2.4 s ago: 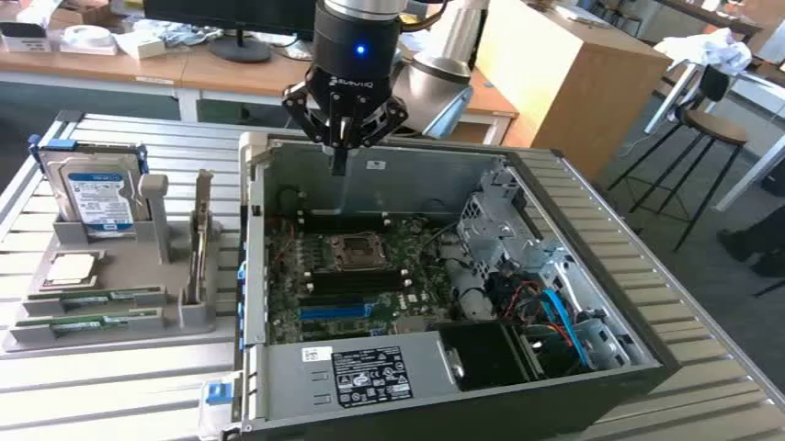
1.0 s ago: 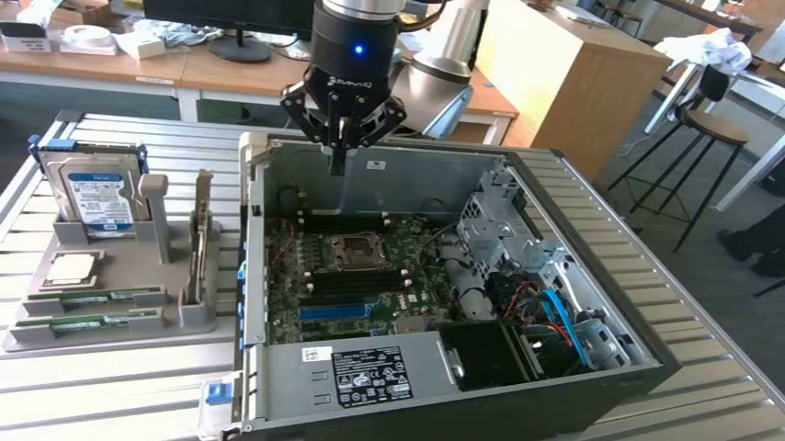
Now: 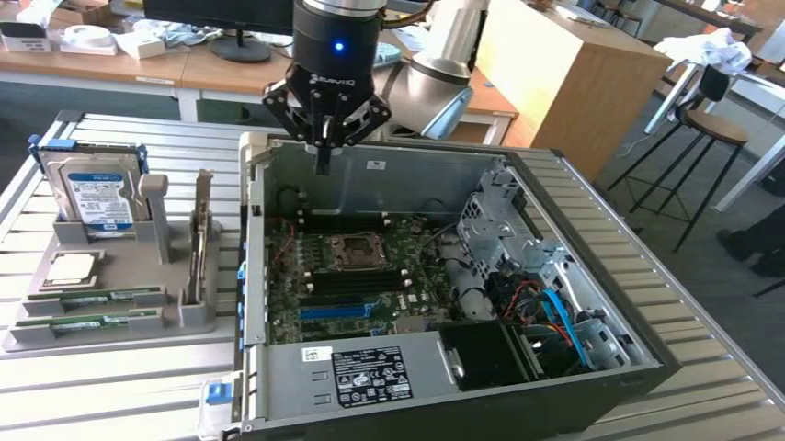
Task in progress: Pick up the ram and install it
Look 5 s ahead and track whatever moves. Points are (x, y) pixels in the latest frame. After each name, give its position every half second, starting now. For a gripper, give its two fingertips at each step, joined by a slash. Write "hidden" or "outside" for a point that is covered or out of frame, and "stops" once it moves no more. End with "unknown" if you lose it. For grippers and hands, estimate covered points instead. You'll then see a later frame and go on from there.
gripper: (322, 170)/(322, 170) (312, 169)/(312, 169) (298, 169)/(298, 169) (284, 168)/(283, 168) (270, 168)/(270, 168) (261, 168)/(260, 168) (254, 168)/(254, 168) (247, 167)/(246, 167) (235, 167)/(235, 167) (224, 167)/(224, 167) (215, 166)/(214, 166)

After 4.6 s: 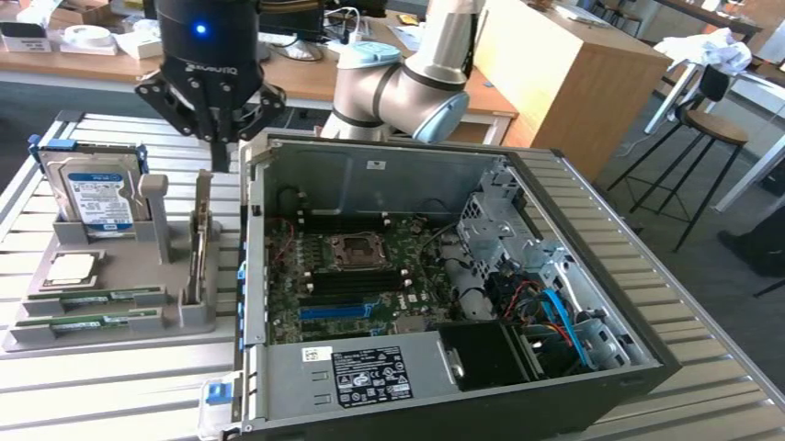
gripper: (222, 167)/(222, 167) (213, 166)/(212, 166) (200, 166)/(200, 166) (187, 165)/(187, 165) (172, 165)/(172, 165) (159, 164)/(159, 164) (145, 164)/(145, 164) (129, 163)/(129, 163) (112, 163)/(112, 163) (95, 162)/(95, 162) (78, 162)/(78, 162)

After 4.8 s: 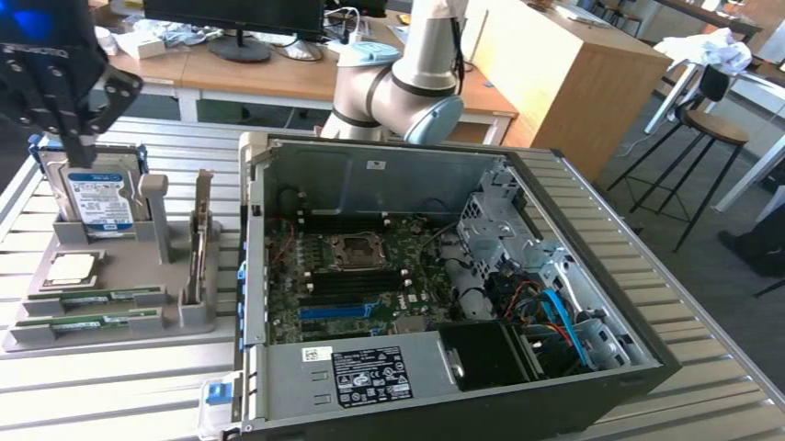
gripper: (85, 162)/(85, 162) (70, 161)/(70, 161) stops

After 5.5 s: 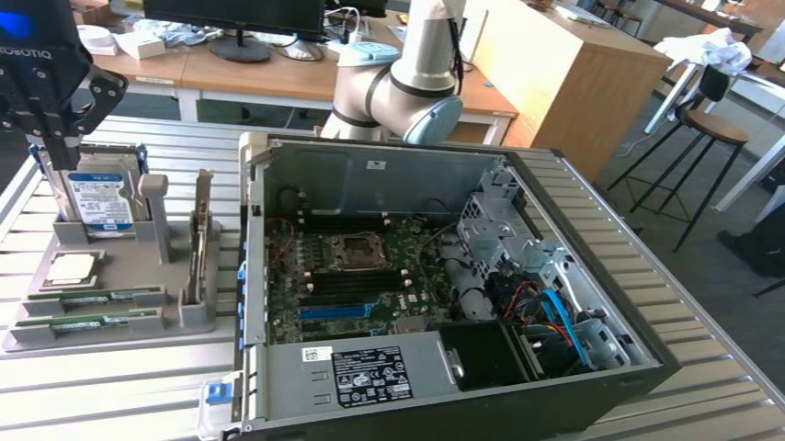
gripper: (68, 164)/(68, 164) (67, 165)/(67, 165) (64, 170)/(64, 170) (61, 176)/(61, 176) (57, 182)/(57, 182) (54, 188)/(53, 188) stops

